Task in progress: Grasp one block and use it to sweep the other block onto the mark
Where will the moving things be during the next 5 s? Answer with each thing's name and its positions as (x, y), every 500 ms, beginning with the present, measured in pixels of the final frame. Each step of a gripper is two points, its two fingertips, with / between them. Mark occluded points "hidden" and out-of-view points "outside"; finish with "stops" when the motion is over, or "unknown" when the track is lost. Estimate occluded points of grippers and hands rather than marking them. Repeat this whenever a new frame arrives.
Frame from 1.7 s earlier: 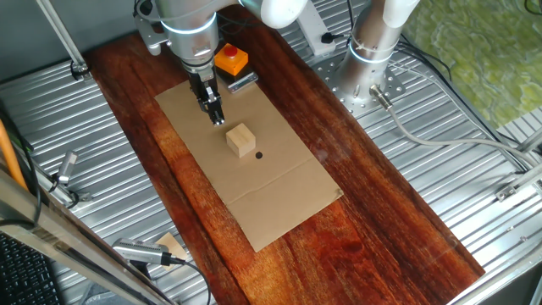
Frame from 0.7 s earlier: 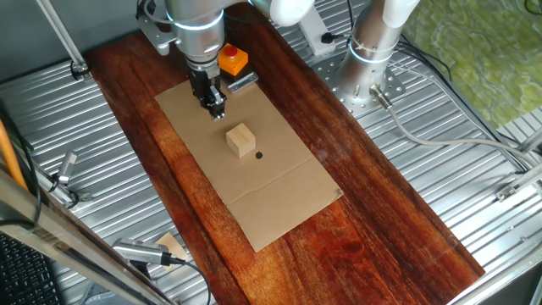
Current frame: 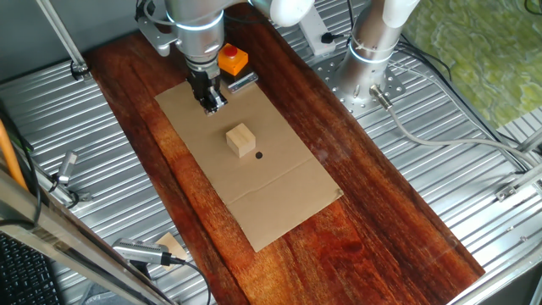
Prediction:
gripper: (211, 114)/(209, 112) (209, 113)/(209, 113) (209, 113)/(209, 113) (210, 113)/(210, 113) (210, 112)/(210, 112) (205, 106)/(205, 106) (198, 92)/(198, 92) (197, 80)/(197, 80) stops

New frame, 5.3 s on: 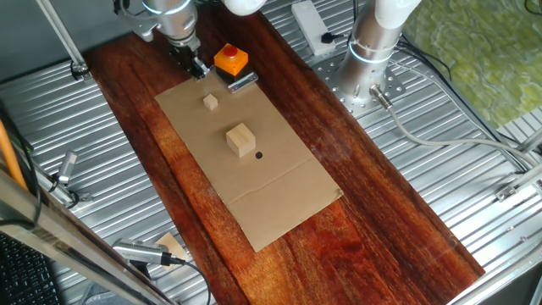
gripper: (198, 80)/(198, 80) (199, 79)/(199, 79) (199, 78)/(199, 78) (195, 83)/(195, 83) (197, 88)/(197, 88) (201, 91)/(201, 91) stops

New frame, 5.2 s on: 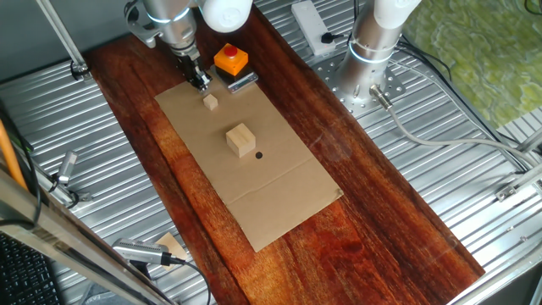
small wooden block: (211, 103) (211, 103) (211, 103) (214, 106) (218, 112) (221, 115) stops
gripper: (202, 93)/(202, 93) (202, 93)/(202, 93) (205, 95)/(205, 95) (210, 101)/(210, 101) (214, 108)/(214, 108) stops

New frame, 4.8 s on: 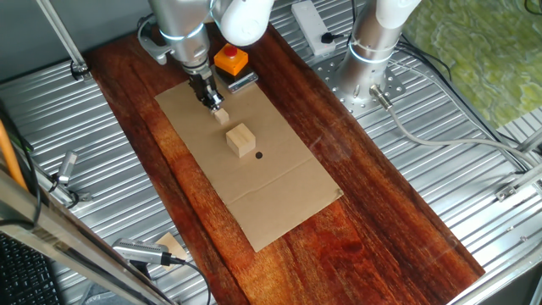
small wooden block: (221, 116) (221, 116) (224, 119) (227, 122) stops
gripper: (213, 113)/(213, 113) (214, 112)/(214, 112) (218, 115)/(218, 115) (223, 117)/(223, 117) stops

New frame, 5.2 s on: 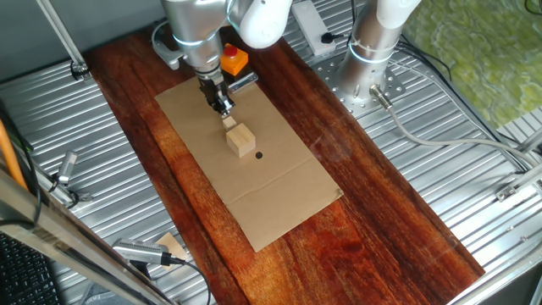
gripper: (223, 117)/(223, 117) (224, 117)/(224, 117) (226, 124)/(226, 124) (226, 125)/(226, 125) (221, 122)/(221, 122) (223, 122)/(223, 122) (225, 122)/(225, 122) (231, 125)/(231, 125) stops

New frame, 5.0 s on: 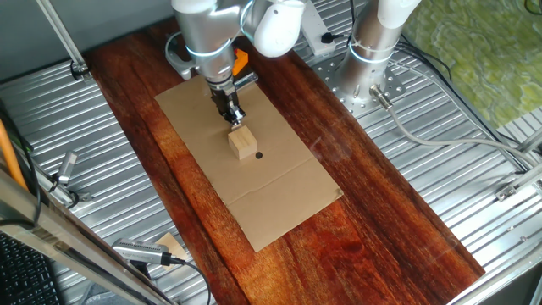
large wooden block: (242, 142) (242, 142) (243, 144) (246, 148) (248, 150) stops
gripper: (234, 127)/(234, 127) (235, 127)/(235, 127) (234, 128)/(234, 128) (235, 137)/(235, 137) (231, 146)/(231, 146) (231, 147)/(231, 147) (228, 143)/(228, 143) (227, 139)/(227, 139) (227, 135)/(227, 135) (226, 132)/(226, 132) (221, 120)/(221, 120)

